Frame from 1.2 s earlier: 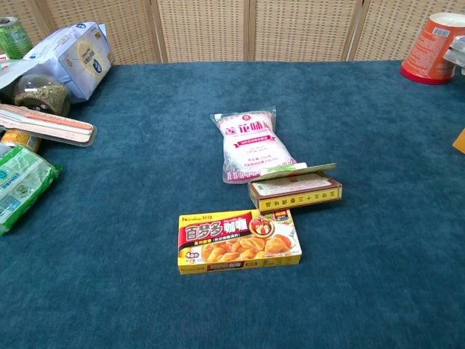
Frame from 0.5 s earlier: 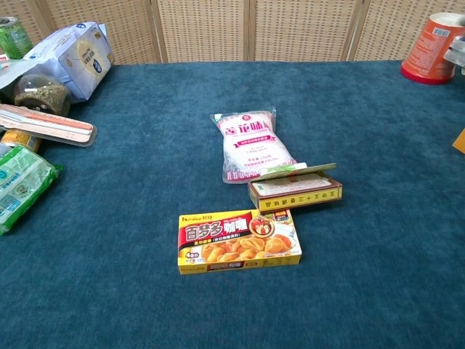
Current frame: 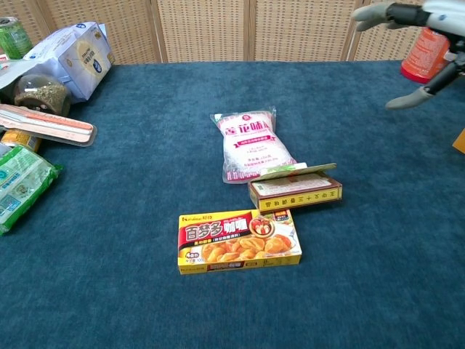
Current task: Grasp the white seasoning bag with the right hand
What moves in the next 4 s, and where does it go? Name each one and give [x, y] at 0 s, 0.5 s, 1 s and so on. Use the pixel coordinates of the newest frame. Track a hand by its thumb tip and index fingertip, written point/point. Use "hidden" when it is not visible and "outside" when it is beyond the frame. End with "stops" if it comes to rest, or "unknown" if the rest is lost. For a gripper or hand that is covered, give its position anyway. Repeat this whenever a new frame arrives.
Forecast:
white and pink seasoning bag: [253, 146] [253, 146] [253, 146] [253, 146] [248, 148] [242, 151] [272, 139] [290, 109] [293, 63]
green lip balm on card: [291, 172] [291, 172] [291, 172] [291, 172] [292, 170] [293, 169] [294, 179] stops
silver robot hand: [387, 106]/[353, 15] [328, 127]/[276, 45] [316, 144]/[250, 85] [314, 154]/[242, 112] [305, 158]/[229, 127] [294, 161]/[213, 140] [307, 161]/[268, 144] [321, 122]/[293, 100] [326, 73]/[299, 50]

